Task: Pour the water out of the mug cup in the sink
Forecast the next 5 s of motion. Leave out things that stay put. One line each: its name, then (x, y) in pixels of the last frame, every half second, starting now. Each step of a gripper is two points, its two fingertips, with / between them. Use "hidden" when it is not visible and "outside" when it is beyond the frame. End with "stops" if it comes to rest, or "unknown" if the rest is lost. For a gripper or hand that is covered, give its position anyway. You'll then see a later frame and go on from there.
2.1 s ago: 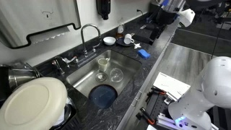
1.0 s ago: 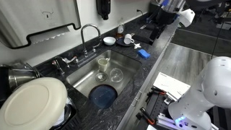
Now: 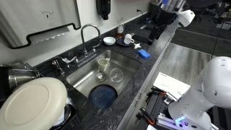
gripper: (156, 38)/(150, 44) (149, 44)/(138, 46) (138, 43)/(125, 41) (136, 43)/(124, 41) (133, 52)/(122, 50) (124, 50)/(114, 47) (119, 51)/(110, 48) (116, 55)/(108, 51) (115, 56)/(107, 52) (114, 58)/(107, 54) (112, 60)/(105, 56)

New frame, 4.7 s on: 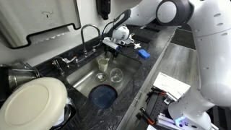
gripper: (113, 60)/(106, 56) (112, 61)/(105, 57) (112, 61)/(106, 57) (115, 60)/(108, 56) (115, 60)/(108, 56) (111, 62)/(105, 57) (110, 62)/(105, 57) (111, 64)/(107, 61) (110, 63)/(109, 62) (110, 63)/(109, 62) (113, 62)/(112, 62)

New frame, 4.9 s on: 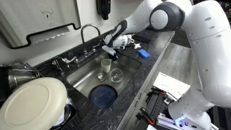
cream mug: (106, 66) (108, 64) (109, 63) (110, 61) (110, 60) (110, 59) (110, 59) (109, 63) (108, 66) stops
gripper: (112, 63)/(111, 62) (115, 59)/(113, 59) (111, 57)/(110, 56) (111, 55)/(110, 54) (111, 54)/(110, 53) (111, 53)/(110, 52) (111, 53)/(109, 52) (110, 55)/(109, 54) (113, 57)/(112, 56) (117, 59)/(114, 57) (122, 54)/(115, 51)

